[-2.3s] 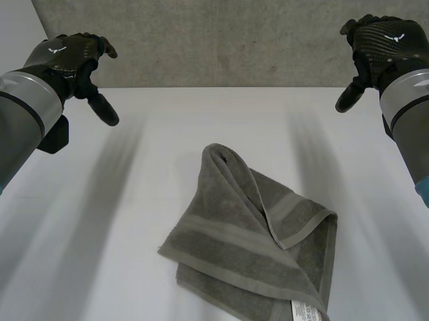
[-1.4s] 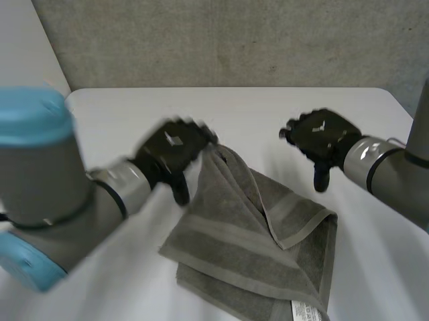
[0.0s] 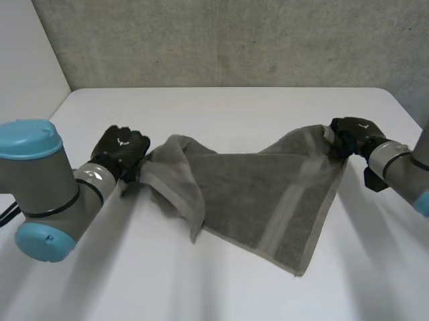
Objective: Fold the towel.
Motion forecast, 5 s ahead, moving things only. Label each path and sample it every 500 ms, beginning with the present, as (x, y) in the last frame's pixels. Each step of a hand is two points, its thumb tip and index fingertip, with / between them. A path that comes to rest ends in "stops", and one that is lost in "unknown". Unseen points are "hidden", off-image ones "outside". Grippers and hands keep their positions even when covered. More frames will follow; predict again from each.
gray towel: (247, 191) (241, 193) (238, 194) stops
left robot hand: (139, 171)/(147, 152) (117, 196)/(140, 143) (165, 216)/(190, 174) (190, 218)/(211, 189) (175, 202)/(192, 178) (161, 186)/(173, 167) (155, 180)/(165, 163) stops
right robot hand: (334, 152)/(332, 136) (330, 188)/(321, 137) (311, 247)/(290, 186) (297, 273)/(273, 217) (300, 268)/(277, 221) (302, 263)/(282, 225) (304, 268)/(282, 231) (304, 280)/(280, 240) (304, 271)/(283, 238) (310, 278)/(285, 237) (310, 279)/(284, 240)

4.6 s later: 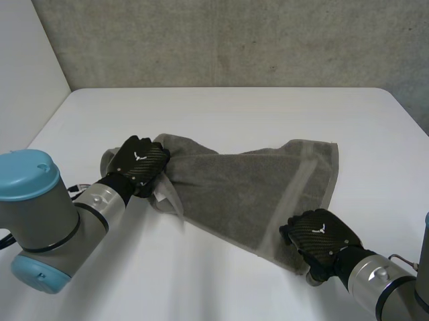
gray towel: (237, 191) (237, 191) (237, 191) (237, 191) (237, 191) (237, 191) (237, 191) (236, 183) (230, 179) (224, 190) (223, 191)
left robot hand: (155, 181)/(166, 164) (155, 181)/(166, 164) (155, 181)/(166, 164) (155, 181)/(166, 164) (154, 183)/(166, 165) (154, 183)/(166, 165) (154, 182)/(166, 164) (147, 174)/(157, 158) (123, 174)/(130, 159) (103, 207)/(114, 183) (100, 247)/(125, 206)
right robot hand: (312, 280)/(285, 237) (309, 278)/(284, 241) (304, 266)/(285, 238) (298, 253)/(286, 235) (299, 264)/(287, 246) (302, 278)/(286, 248) (299, 270)/(286, 249) (320, 218)/(311, 204) (351, 159)/(345, 148) (346, 180)/(340, 170) (343, 187)/(338, 177)

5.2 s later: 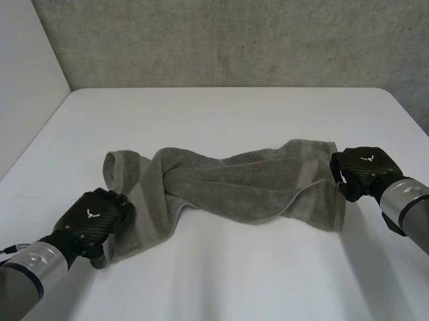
left robot hand: (99, 263)/(129, 215) (116, 260)/(135, 233) (121, 254)/(134, 239) (112, 255)/(128, 232) (103, 257)/(122, 224) (109, 255)/(121, 239) (109, 245)/(119, 229) (108, 234)/(117, 219) (106, 219)/(115, 205) (102, 181)/(107, 171) (98, 187)/(110, 167)
right robot hand: (343, 189)/(337, 179) (343, 191)/(337, 181) (342, 193)/(337, 183) (342, 194)/(337, 183) (342, 194)/(337, 184) (342, 195)/(337, 185) (342, 196)/(336, 186) (341, 197)/(336, 187) (342, 192)/(336, 182) (343, 164)/(337, 154) (340, 161)/(332, 151)

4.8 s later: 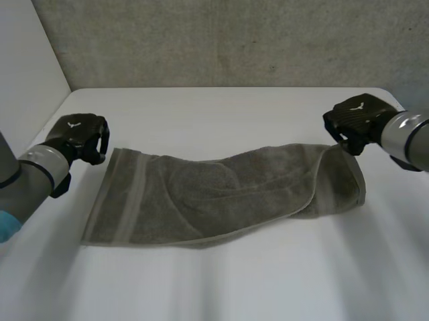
gray towel: (221, 193) (221, 194) (221, 194) (224, 193) (230, 190) (236, 186) (236, 188) (236, 188) (236, 184) (229, 171) (226, 172)
left robot hand: (100, 159)/(103, 151) (97, 222)/(118, 190) (107, 250)/(126, 221) (116, 236)/(127, 220) (109, 216)/(117, 202) (101, 197)/(107, 185) (105, 205)/(111, 194) (107, 208)/(113, 197) (100, 199)/(106, 188) (94, 158)/(100, 148) (97, 147)/(104, 137)
right robot hand: (345, 146)/(337, 137) (334, 176)/(326, 167) (338, 179)/(330, 168) (350, 178)/(344, 167) (353, 188)/(345, 178) (356, 199)/(347, 189) (368, 208)/(355, 171) (353, 192)/(342, 166) (350, 169)/(334, 149) (349, 130)/(333, 115) (347, 126)/(331, 112)

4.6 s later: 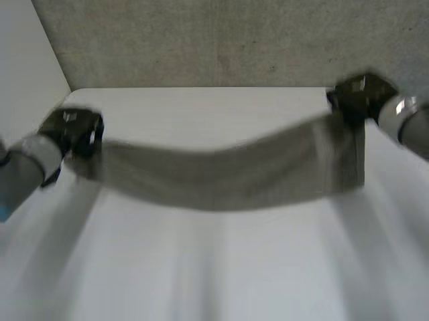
gray towel: (228, 169) (225, 173) (223, 178) (223, 171) (230, 115) (224, 123) (217, 151) (217, 138) (227, 43) (225, 114) (225, 152)
left robot hand: (92, 148)/(99, 138) (98, 147)/(105, 137) (104, 145)/(111, 136) (111, 139)/(117, 129) (119, 113)/(125, 102) (85, 115)/(91, 103) (76, 122)/(82, 110) (69, 98)/(76, 86) outside (83, 114)/(90, 101) (92, 122)/(99, 110)
right robot hand: (349, 121)/(333, 107) (346, 127)/(331, 113) (343, 134)/(328, 119) (339, 135)/(325, 119) (334, 112)/(322, 89) (374, 95)/(364, 77) (372, 124)/(363, 109) (373, 96)/(363, 80) outside (382, 104)/(373, 93) (374, 113)/(365, 99)

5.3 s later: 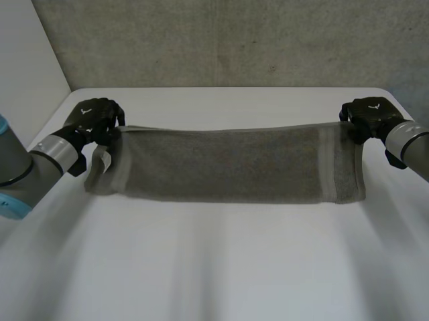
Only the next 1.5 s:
left robot hand: (115, 136)/(122, 125) (125, 152)/(131, 120) (133, 163)/(138, 118) (141, 173)/(145, 116)
right robot hand: (353, 134)/(344, 120) (344, 149)/(332, 118) (345, 174)/(329, 134) (347, 199)/(326, 151)

